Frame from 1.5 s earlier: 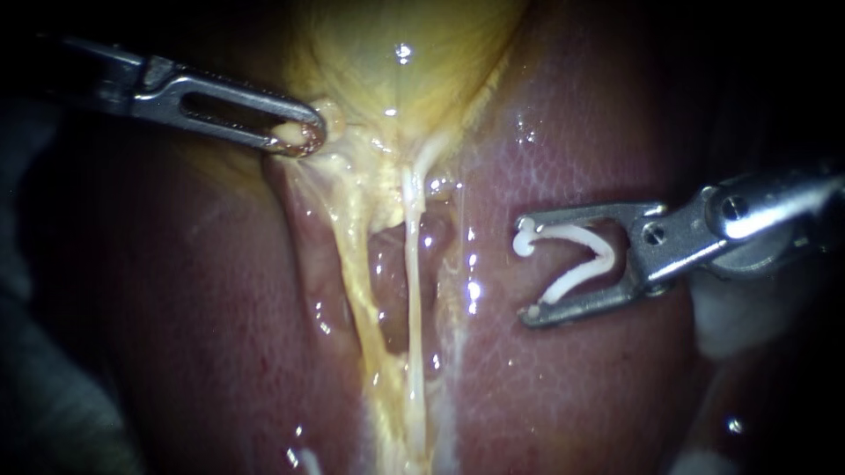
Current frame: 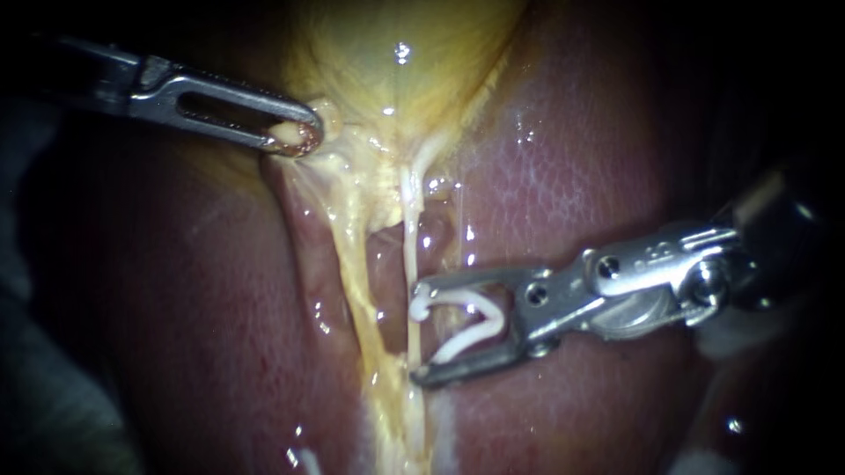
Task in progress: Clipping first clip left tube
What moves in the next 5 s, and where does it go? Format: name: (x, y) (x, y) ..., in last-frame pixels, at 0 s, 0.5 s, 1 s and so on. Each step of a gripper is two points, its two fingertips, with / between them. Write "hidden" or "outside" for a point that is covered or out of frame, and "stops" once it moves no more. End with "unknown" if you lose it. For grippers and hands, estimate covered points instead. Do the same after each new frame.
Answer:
white surgical clip: (459, 325) (428, 334) (421, 330) (414, 332) (377, 337) (342, 347) (343, 367) (352, 385) (357, 391) (351, 393) (347, 392)
right gripper: (416, 289)/(413, 377) (388, 307)/(386, 386) (382, 304)/(382, 379) (374, 307)/(378, 381) (335, 316)/(342, 385) (298, 328)/(305, 396) (300, 347)/(307, 417) (306, 363)/(317, 434) (310, 371)/(322, 438) (305, 381)/(308, 429) (300, 389)/(300, 417)

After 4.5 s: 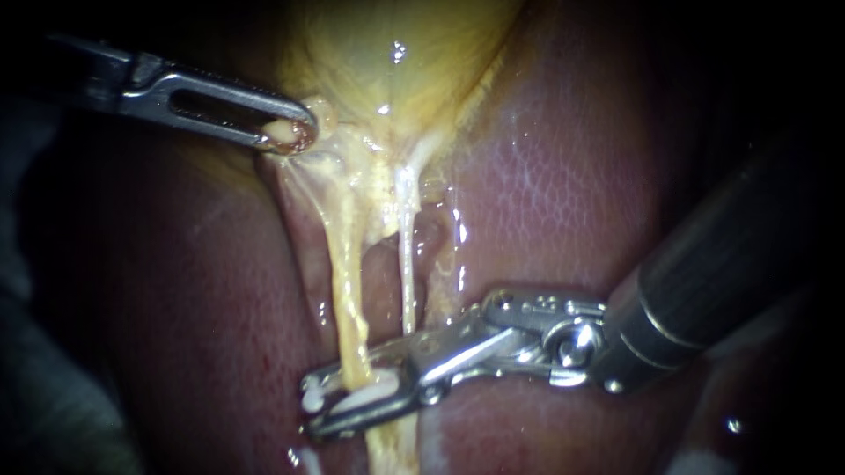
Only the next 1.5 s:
right gripper: (305, 381)/(308, 429) (300, 389)/(300, 417) (293, 390)/(294, 406) (292, 388)/(293, 404)

